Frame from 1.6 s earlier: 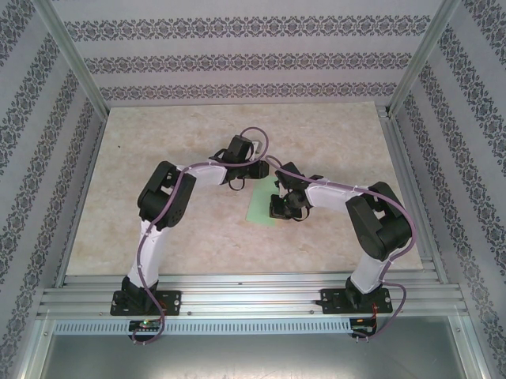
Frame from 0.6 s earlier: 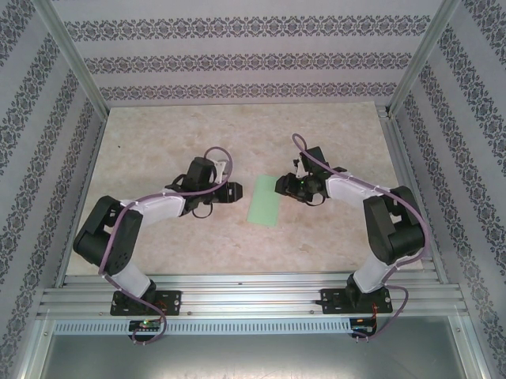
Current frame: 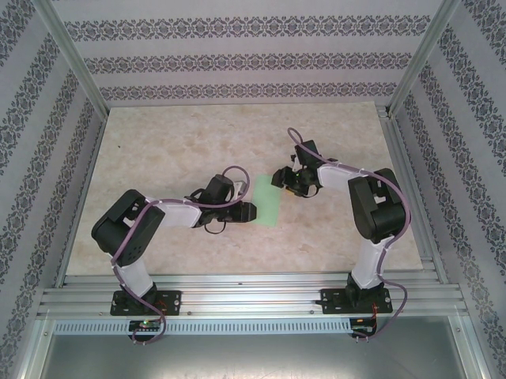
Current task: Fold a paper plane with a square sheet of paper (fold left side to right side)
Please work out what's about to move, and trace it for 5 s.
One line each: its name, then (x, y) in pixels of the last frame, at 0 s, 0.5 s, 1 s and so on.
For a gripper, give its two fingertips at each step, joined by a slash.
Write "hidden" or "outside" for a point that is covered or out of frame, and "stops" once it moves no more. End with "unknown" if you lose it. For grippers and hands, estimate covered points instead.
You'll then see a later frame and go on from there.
robot's right gripper: (274, 184)/(285, 190) (271, 183)/(283, 188) (262, 188)/(272, 193) (263, 189)/(273, 194) (265, 202)/(276, 206) (264, 212)/(274, 216) (265, 211)/(275, 216) (263, 212)/(272, 216) (262, 213)/(273, 217) (263, 213)/(270, 216) (262, 211)/(266, 213)

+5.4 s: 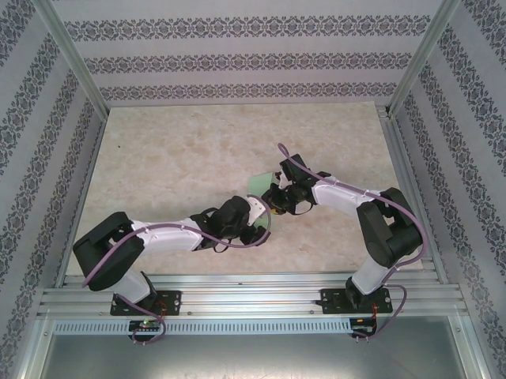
robot's left gripper: (255, 220)/(267, 232) (262, 220)/(267, 225) (262, 217)/(262, 218) (257, 214)/(257, 214) (252, 208)/(252, 208) (251, 206)/(251, 206) (248, 205)/(248, 205) stops
robot's right gripper: (261, 207)/(264, 209) (262, 207)/(266, 209) (265, 202)/(274, 208) (273, 213)/(277, 215) (269, 225)/(270, 226) stops

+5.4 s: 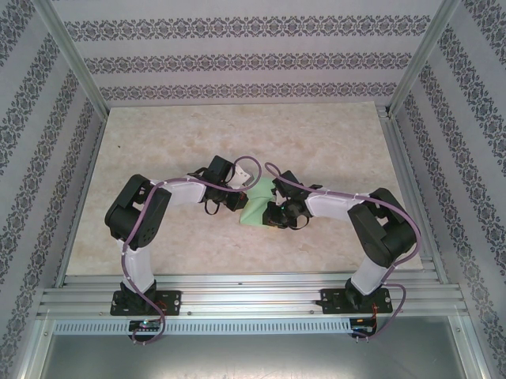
robot's left gripper: (246, 203)/(246, 203) (246, 203)/(246, 203) (246, 203)/(246, 203) (246, 203)/(246, 203) (247, 203)/(247, 203) (246, 201)/(248, 203) (247, 197)/(250, 199) (251, 218)/(254, 219) (248, 221)/(251, 222) stops
robot's right gripper: (265, 224)/(268, 225) (260, 203)/(261, 203) (255, 200)/(256, 201) (257, 204)/(259, 205) (259, 206)/(260, 207) (259, 207)/(261, 208) (259, 207)/(261, 208) (259, 207)/(261, 208) (259, 207)/(261, 208) (261, 203)/(263, 204) (252, 207)/(253, 208)

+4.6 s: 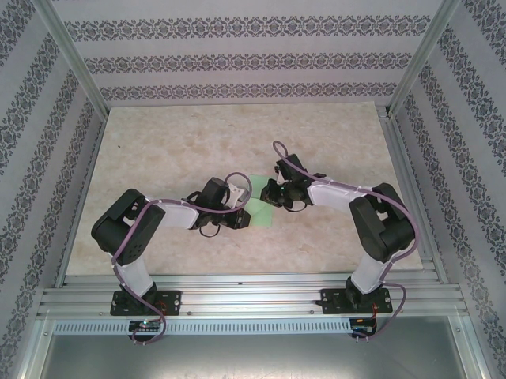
light green folded paper: (259, 201) (259, 201) (259, 201) (267, 193) stops
robot's left gripper: (249, 221)/(251, 222) (249, 221)/(251, 222) (248, 221)/(251, 222) (248, 222)/(251, 222) (251, 218)/(253, 219) (258, 214)/(259, 214) stops
robot's right gripper: (261, 200)/(263, 200) (251, 209)/(252, 210) (252, 212)/(253, 213) (260, 205)/(262, 205) (261, 205)/(262, 205) (261, 205)/(262, 205) (261, 205)/(262, 206) (261, 205)/(262, 206) (267, 202)/(268, 203) (285, 192)/(287, 193) (268, 191)/(270, 192)

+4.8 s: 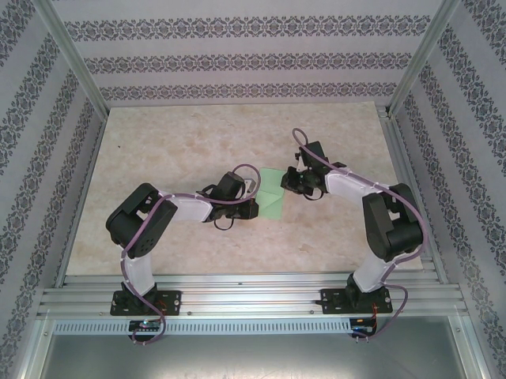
light green folded paper: (270, 193) (270, 193) (270, 193) (270, 193) (270, 193) (270, 193) (271, 193) (271, 193) (271, 193) (272, 188) (268, 166)
robot's left gripper: (256, 213)/(257, 213) (256, 213)/(257, 213) (248, 220)/(250, 220) (241, 216)/(249, 215) (252, 208)/(261, 205) (258, 206)/(262, 204) (260, 204)/(261, 204) (262, 200)/(263, 200) (262, 200)/(262, 200) (244, 199)/(253, 195) (228, 178)/(235, 168)
robot's right gripper: (282, 186)/(284, 186) (267, 203)/(269, 204) (269, 202)/(270, 203) (270, 194)/(276, 196) (279, 199)/(287, 202) (277, 199)/(284, 203) (277, 199)/(284, 203) (271, 194)/(277, 199) (269, 194)/(273, 199) (271, 192)/(271, 192) (272, 164)/(272, 164)

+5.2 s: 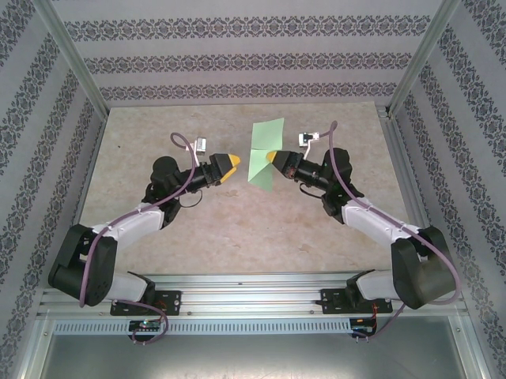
light green folded paper: (266, 153) (256, 150) (251, 166) (246, 187) (242, 204) stops
robot's left gripper: (236, 168)/(239, 160) (252, 167)/(253, 163) (251, 172)/(251, 172) (227, 199)/(228, 200) (231, 211)/(239, 216) (236, 192)/(252, 195) (218, 200)/(232, 196) (221, 203)/(235, 199) (226, 204)/(238, 199) (232, 201)/(239, 198) (236, 199)/(237, 199)
robot's right gripper: (267, 157)/(267, 157) (256, 155)/(256, 155) (262, 154)/(264, 156) (309, 176)/(318, 180) (318, 191)/(327, 195) (294, 196)/(303, 199) (249, 186)/(258, 188) (249, 189)/(257, 191) (249, 189)/(257, 192) (248, 188)/(256, 191) (252, 188)/(263, 189)

